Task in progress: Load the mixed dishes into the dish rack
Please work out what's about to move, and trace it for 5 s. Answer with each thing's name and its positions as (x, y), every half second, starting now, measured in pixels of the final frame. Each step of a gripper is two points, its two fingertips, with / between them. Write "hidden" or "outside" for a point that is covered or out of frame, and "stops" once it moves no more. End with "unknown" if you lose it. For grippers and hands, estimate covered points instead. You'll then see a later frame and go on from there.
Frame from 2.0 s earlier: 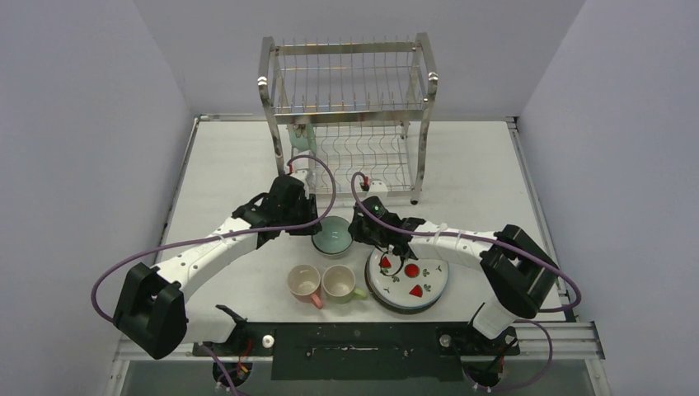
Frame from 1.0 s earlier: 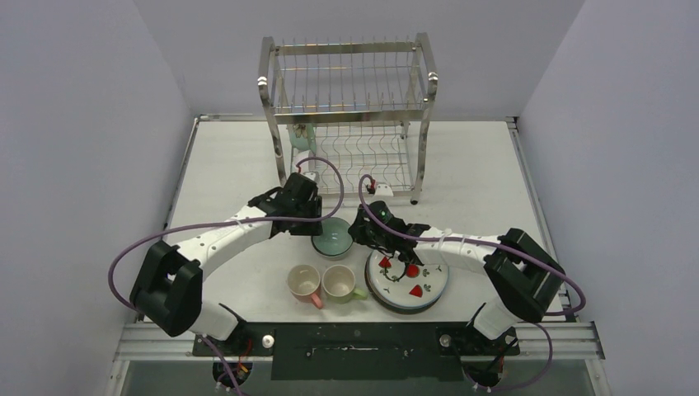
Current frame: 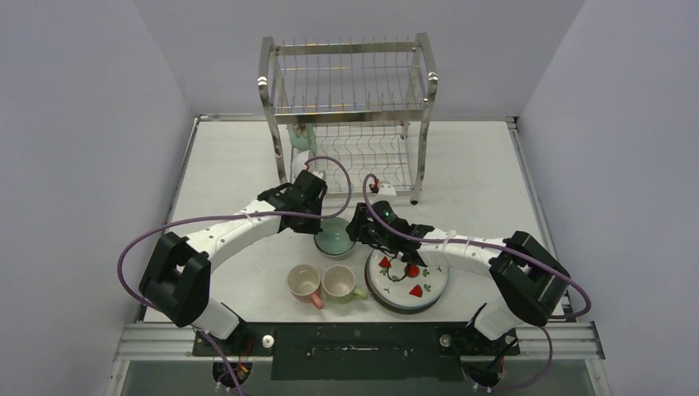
robot's left gripper: (314, 230)/(316, 230) (313, 228)/(315, 228) (309, 224)/(311, 224) (307, 222)/(309, 222) (304, 222)/(306, 222) (302, 221)/(308, 222) (301, 219)/(317, 221) (308, 220)/(320, 221) stops
robot's right gripper: (348, 229)/(358, 229) (343, 222)/(357, 221) (338, 221)/(352, 221) (335, 227)/(349, 226) (338, 228)/(340, 228) (340, 227)/(342, 227) (350, 224)/(353, 223) (353, 226)/(356, 226) (352, 222)/(355, 222) (352, 222)/(354, 221) (345, 217)/(362, 211)

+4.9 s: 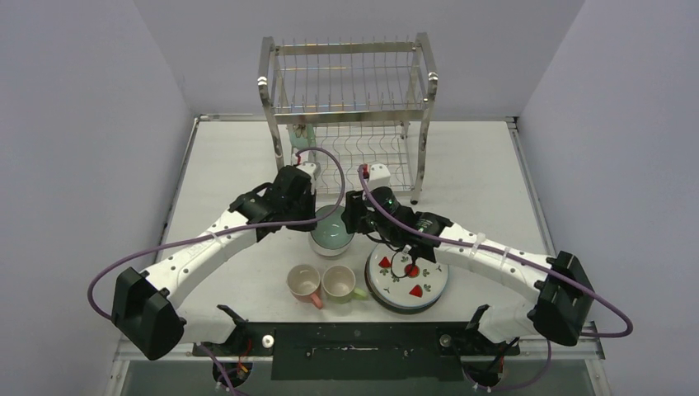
pale green bowl: (331, 228) (328, 231) (328, 236) (328, 240) (329, 241) (329, 241) (329, 241) (331, 240) hidden (337, 207) (332, 178)
robot's left gripper: (313, 223)/(315, 223) (310, 225)/(312, 226) (310, 232)/(312, 233) (309, 235)/(311, 236) (309, 236)/(311, 237) (309, 237)/(311, 237) (308, 237)/(310, 237) (297, 227)/(318, 235) (259, 197)/(297, 205) (225, 196)/(266, 199) (215, 199)/(257, 200)
robot's right gripper: (343, 216)/(359, 212) (336, 252)/(347, 230) (337, 264)/(335, 241) (334, 271)/(330, 257) (332, 270)/(329, 262) (332, 269)/(329, 262) (331, 267)/(330, 264) (333, 268)/(332, 265) (339, 255)/(339, 251) (327, 224)/(329, 221) (318, 189)/(320, 188)

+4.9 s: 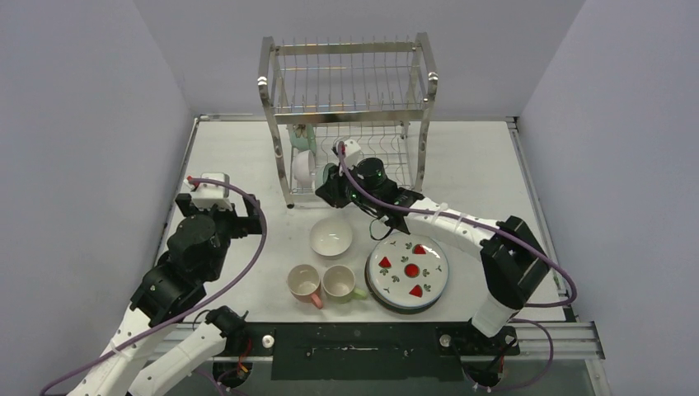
pale green bowl: (332, 179) (330, 172) (323, 166) (322, 166) (325, 166) stops
robot's right gripper: (318, 191)/(320, 189) (319, 173)/(321, 173) (317, 161)/(319, 161) (317, 160)/(319, 160) (320, 161)/(322, 162) (321, 165)/(325, 166) (329, 165)/(338, 165) (333, 184)/(345, 180) (320, 225)/(332, 214) (317, 251)/(327, 236) (318, 263)/(326, 248)

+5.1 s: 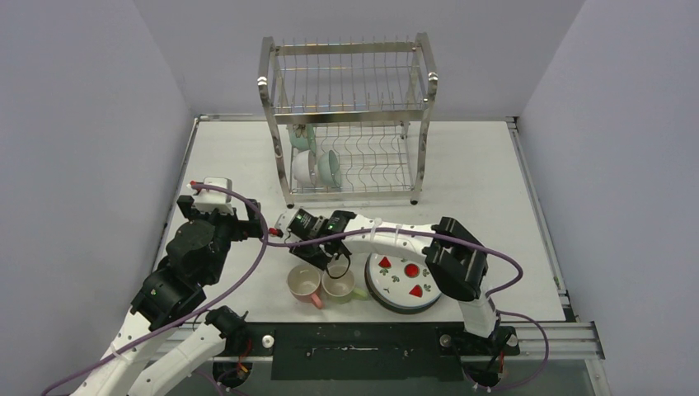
white bowl: hidden hidden hidden hidden hidden (363, 156) (356, 140) (342, 135) (331, 133) (327, 130) (323, 135)
robot's right gripper: (319, 261)/(324, 251) (323, 259)/(324, 256) (333, 234)/(335, 232) (341, 198)/(344, 197) (343, 171)/(345, 171) (346, 155)/(348, 156) (339, 137)/(342, 138) (332, 123)/(334, 123) (322, 127)/(323, 127) (317, 126)/(318, 126) (319, 132)/(320, 132)

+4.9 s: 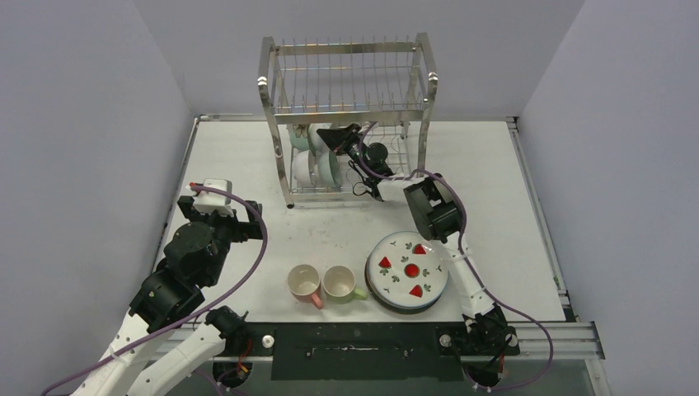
robot's right gripper: (319, 131)/(320, 131) (322, 134)/(323, 135) (324, 135)/(326, 135) (323, 130)/(325, 130) (328, 132)/(333, 132) (328, 130)/(333, 130) (337, 142)/(339, 143) (333, 148)/(335, 148) (325, 141)/(328, 141) (325, 143)/(328, 143) (328, 140)/(336, 140)

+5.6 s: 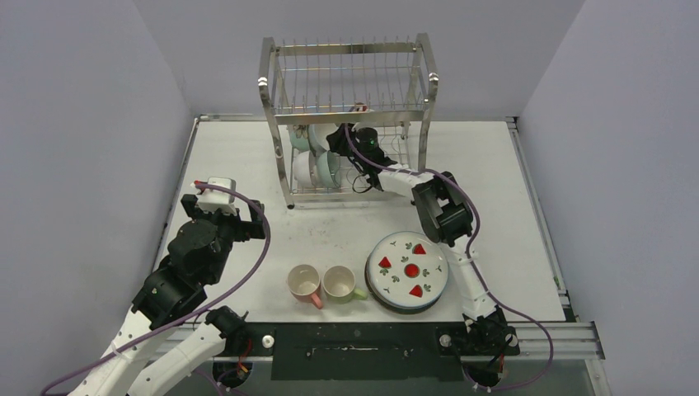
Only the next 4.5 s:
robot's right gripper: (327, 138)/(336, 139) (324, 136)/(333, 136) (320, 140)/(330, 139) (317, 140)/(327, 138) (314, 140)/(323, 138) (312, 141)/(320, 139) (312, 145)/(319, 143) (315, 144)/(317, 143) (316, 140)/(317, 139) (327, 125)/(328, 125)

